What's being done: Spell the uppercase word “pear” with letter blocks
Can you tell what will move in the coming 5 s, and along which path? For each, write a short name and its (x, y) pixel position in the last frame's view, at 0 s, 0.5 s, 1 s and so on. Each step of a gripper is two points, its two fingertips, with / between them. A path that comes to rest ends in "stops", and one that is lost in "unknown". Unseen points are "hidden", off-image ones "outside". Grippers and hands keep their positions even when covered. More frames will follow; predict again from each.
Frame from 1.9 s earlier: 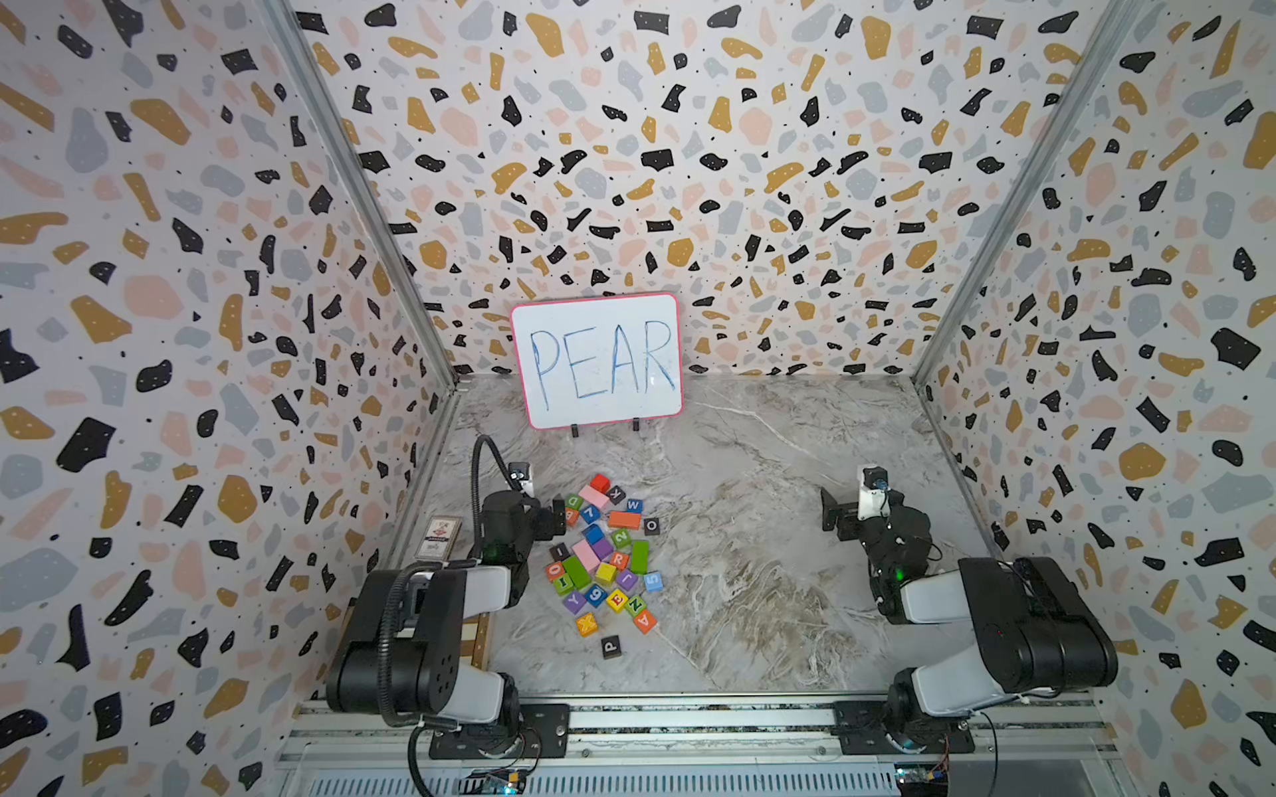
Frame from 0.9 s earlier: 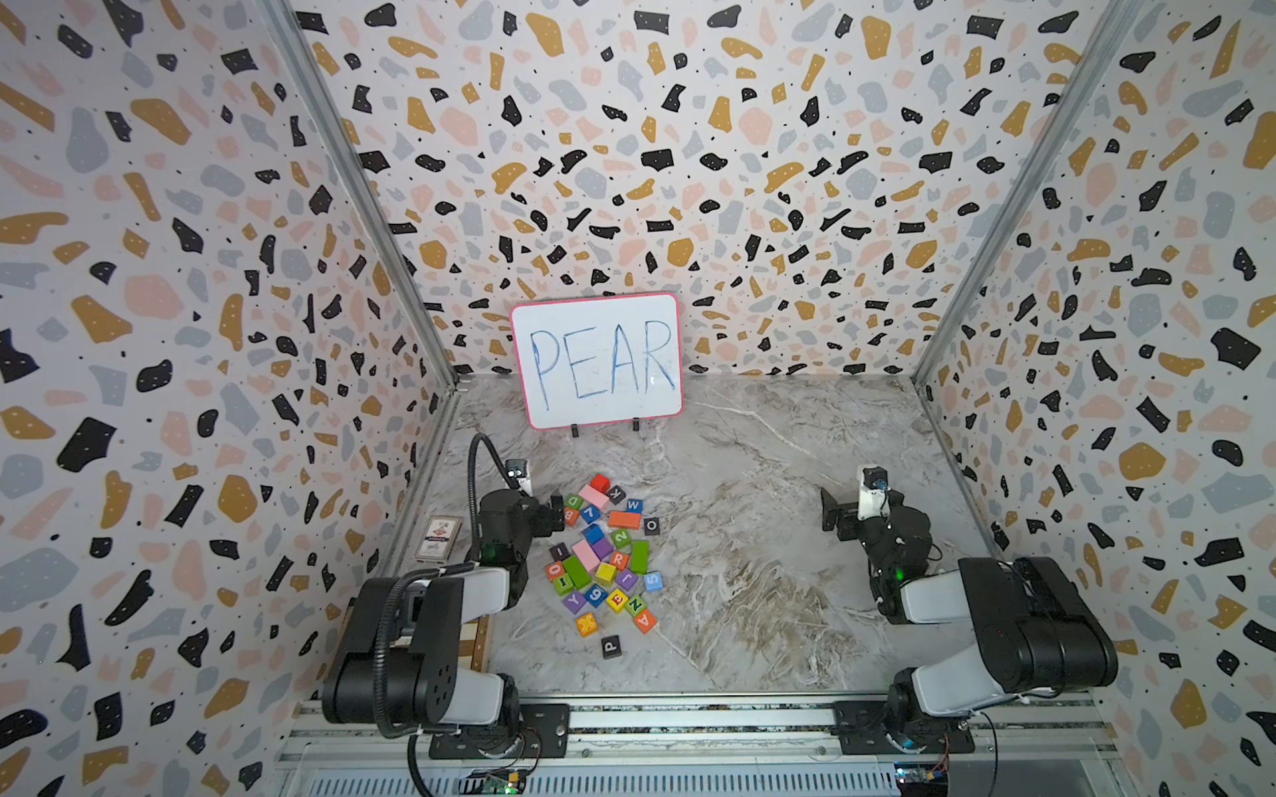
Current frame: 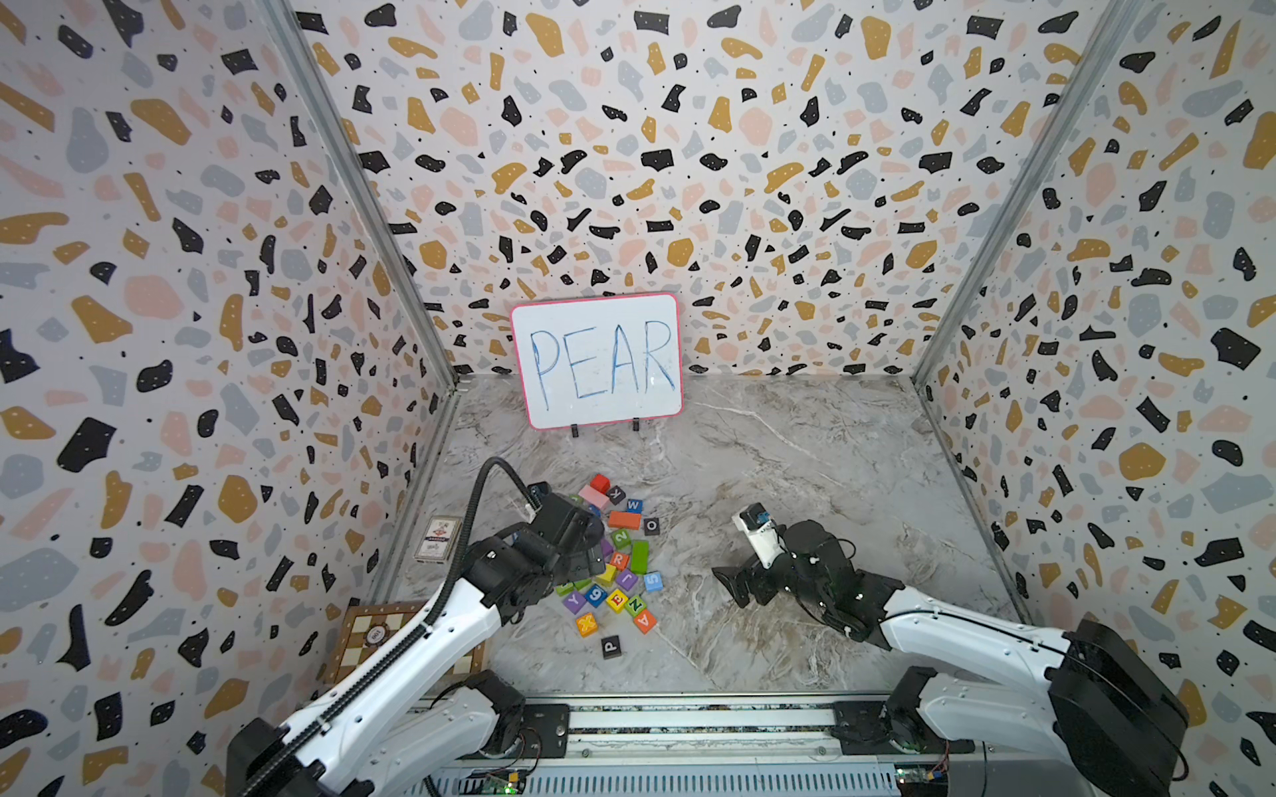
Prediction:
left gripper: (602, 564)/(580, 570) (617, 632)/(590, 636) (620, 648)/(591, 652) (619, 649)/(594, 653) (621, 638)/(601, 642) (633, 589)/(613, 592) (650, 536)/(631, 536) (675, 476)/(657, 473) stops
right gripper: (714, 572)/(740, 604) (702, 598)/(733, 630) (702, 604)/(734, 636) (704, 603)/(736, 635) (703, 593)/(734, 625) (701, 550)/(725, 582) (703, 514)/(721, 544) (712, 489)/(723, 516) stops

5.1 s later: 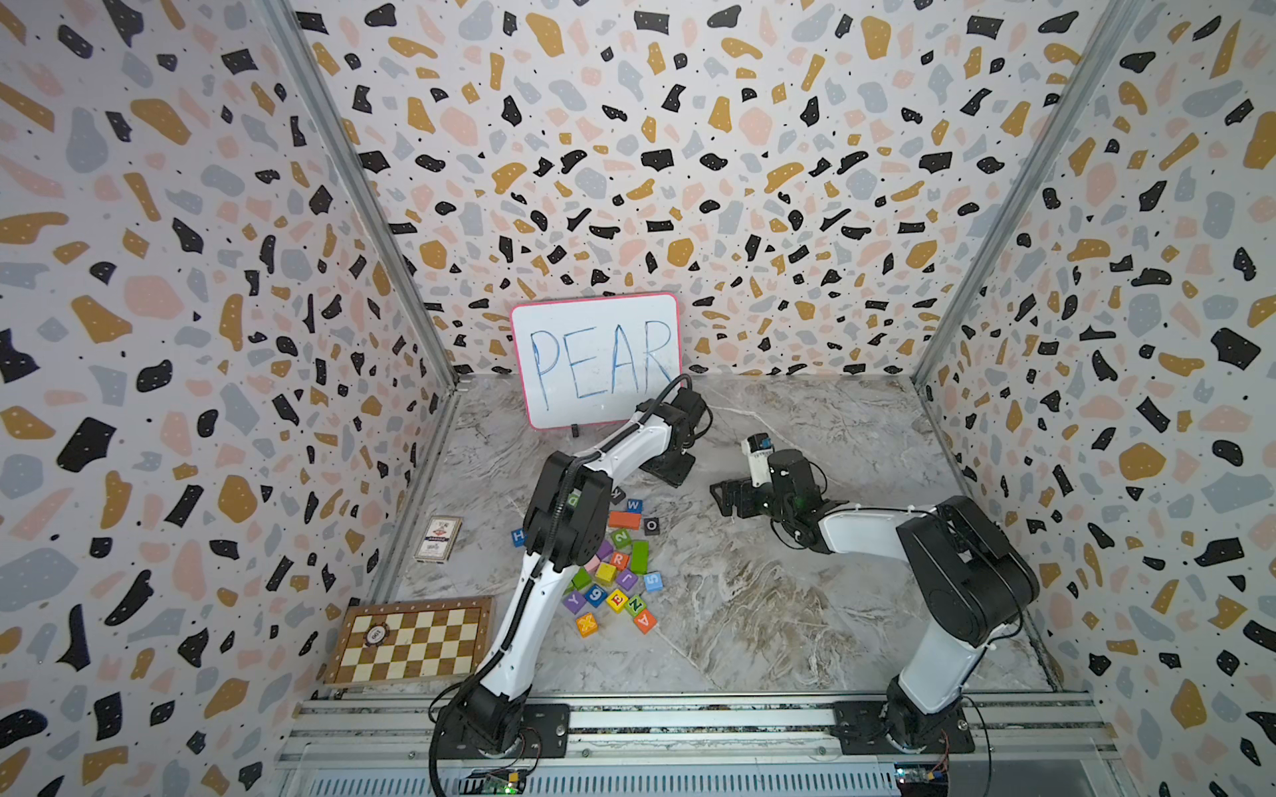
left gripper: (680, 482)/(656, 472) (670, 477)/(646, 468) (674, 455)/(646, 455) (676, 462)/(648, 464) (674, 464)/(648, 466) (674, 463)/(648, 465) (674, 459)/(648, 461) (673, 454)/(646, 456) (671, 447)/(643, 449) (650, 468)/(620, 469) (597, 536)/(562, 542)
right gripper: (710, 486)/(724, 514) (707, 488)/(721, 515) (704, 490)/(720, 518) (704, 490)/(720, 518) (704, 490)/(720, 518) (704, 492)/(720, 520) (704, 494)/(720, 522) (702, 496)/(719, 523) (701, 499)/(718, 525) (679, 520)/(697, 546) (645, 576)/(664, 602)

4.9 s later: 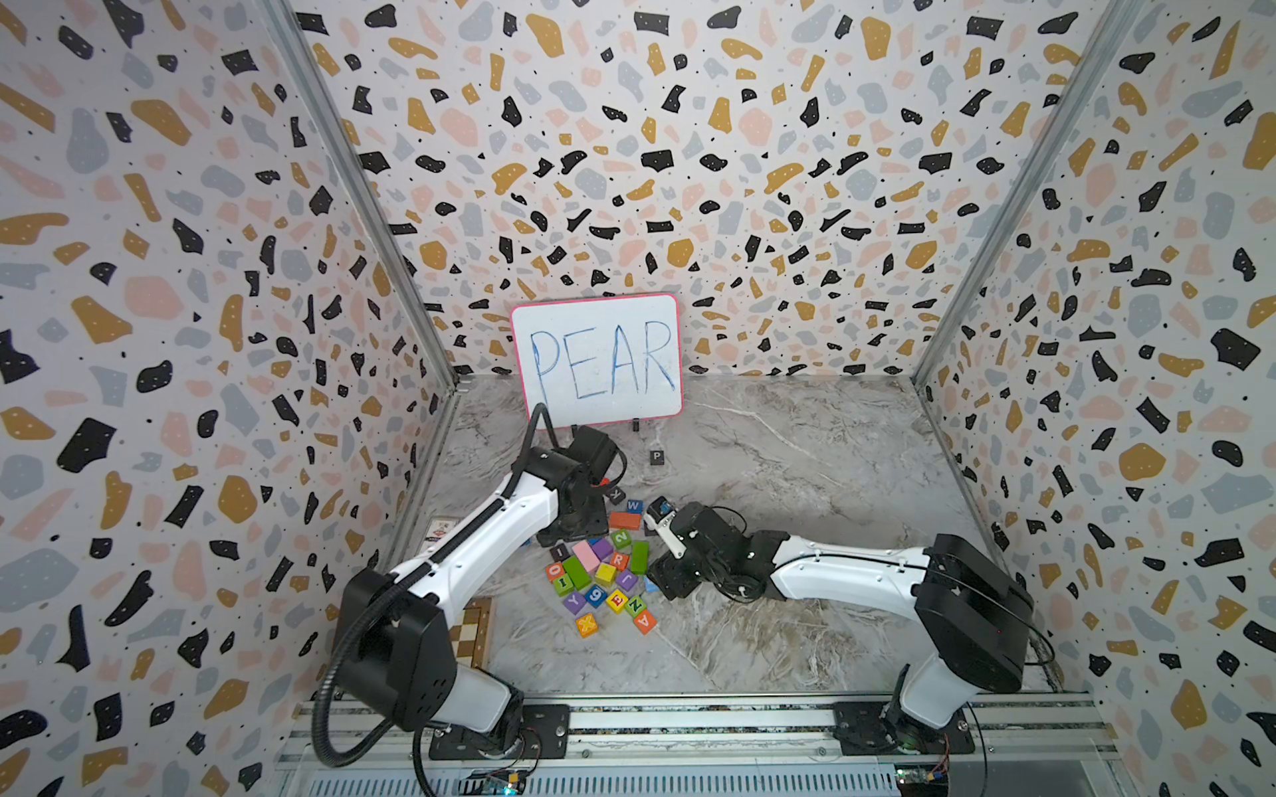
left gripper: (600, 534)/(566, 540) (576, 550)/(532, 558) (571, 555)/(520, 570) (562, 552)/(500, 576) (564, 552)/(500, 576) (566, 550)/(502, 574) (575, 536)/(511, 565) (601, 509)/(543, 538) (623, 485)/(572, 512) (633, 474)/(587, 504) (635, 468)/(589, 498)
right gripper: (650, 572)/(668, 598) (616, 606)/(640, 632) (616, 602)/(640, 626) (608, 602)/(632, 626) (605, 598)/(627, 620) (604, 601)/(624, 620) (608, 597)/(626, 615) (641, 534)/(656, 550) (668, 482)/(678, 496) (672, 462)/(679, 478) (671, 455)/(677, 471)

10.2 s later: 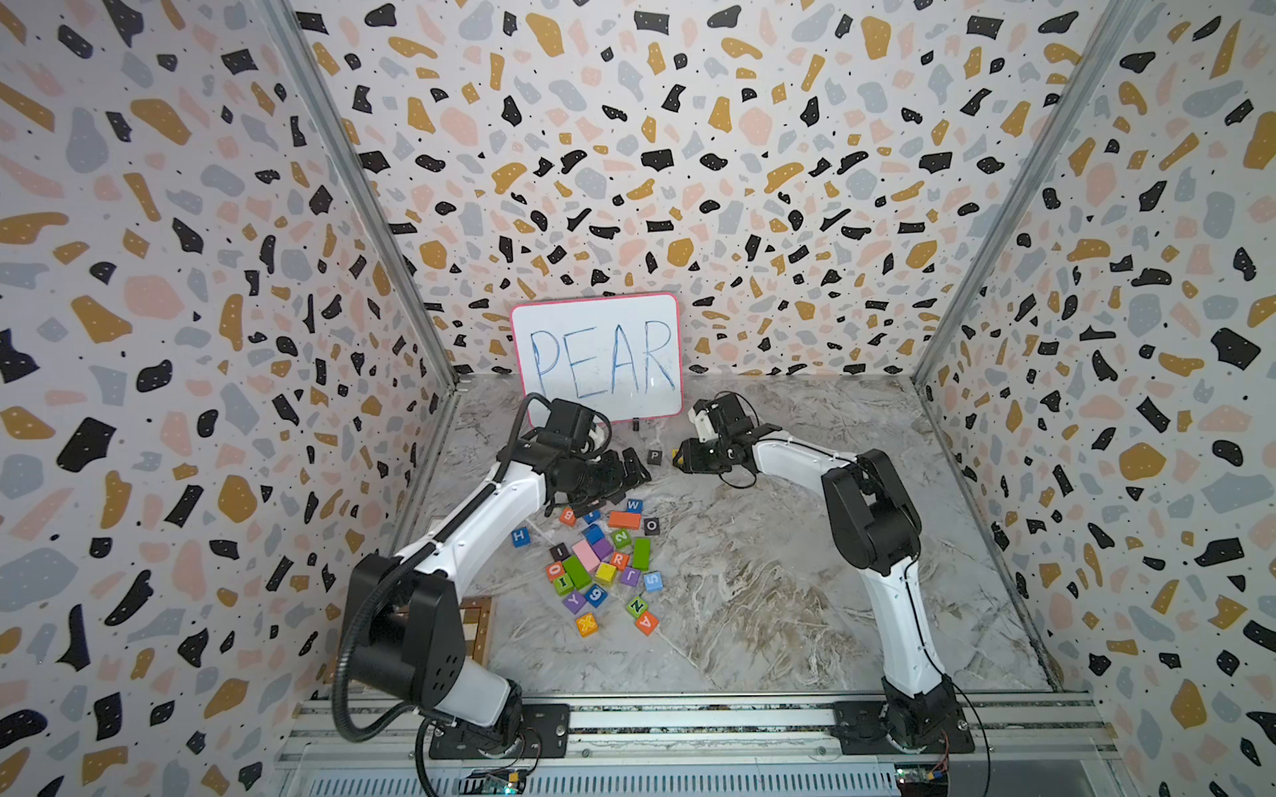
orange A block: (646, 622) (646, 622) (646, 622) (646, 622) (647, 621) (652, 616) (660, 600) (668, 586) hidden hidden hidden
left gripper: (648, 476)/(596, 508) (629, 527)/(572, 561) (614, 570)/(555, 608) (608, 578)/(548, 618) (608, 577)/(549, 617) (610, 574)/(550, 612) stops
right gripper: (674, 454)/(682, 472) (670, 516)/(686, 537) (652, 598)/(677, 621) (642, 630)/(671, 658) (642, 630)/(670, 657) (650, 624)/(678, 652) (662, 610)/(688, 636) (672, 590)/(693, 616) (654, 579)/(671, 603) (655, 580)/(672, 604) (666, 584)/(682, 610)

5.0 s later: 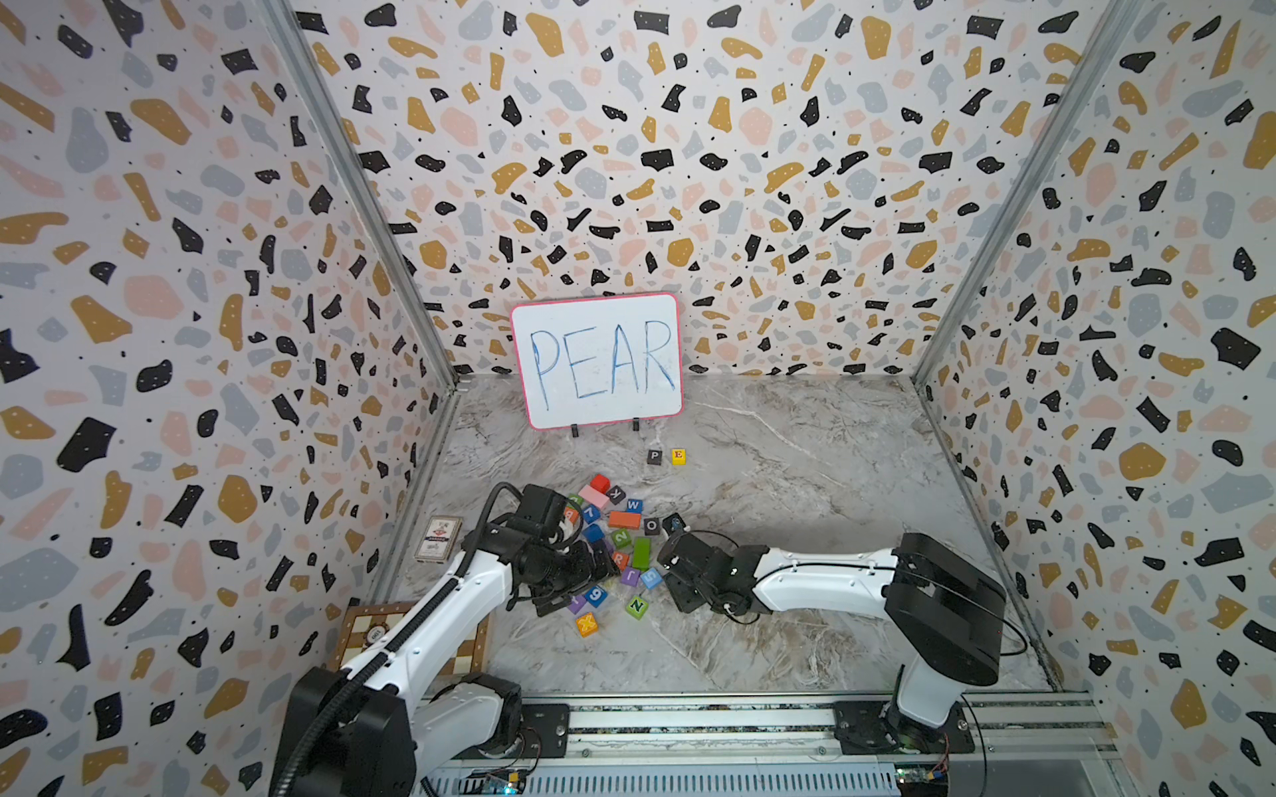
left gripper: (616, 570)/(554, 608) (617, 570)/(555, 608) (618, 569)/(556, 607) (618, 568)/(556, 606) (618, 570)/(556, 608) (622, 564)/(562, 600) (641, 501)/(587, 533) (647, 484)/(598, 513) stops
right gripper: (666, 584)/(682, 610) (664, 574)/(682, 594) (652, 570)/(674, 582) (663, 584)/(687, 591) (670, 588)/(690, 594) (682, 572)/(702, 578) (701, 471)/(719, 478) (696, 450)/(714, 456) stops

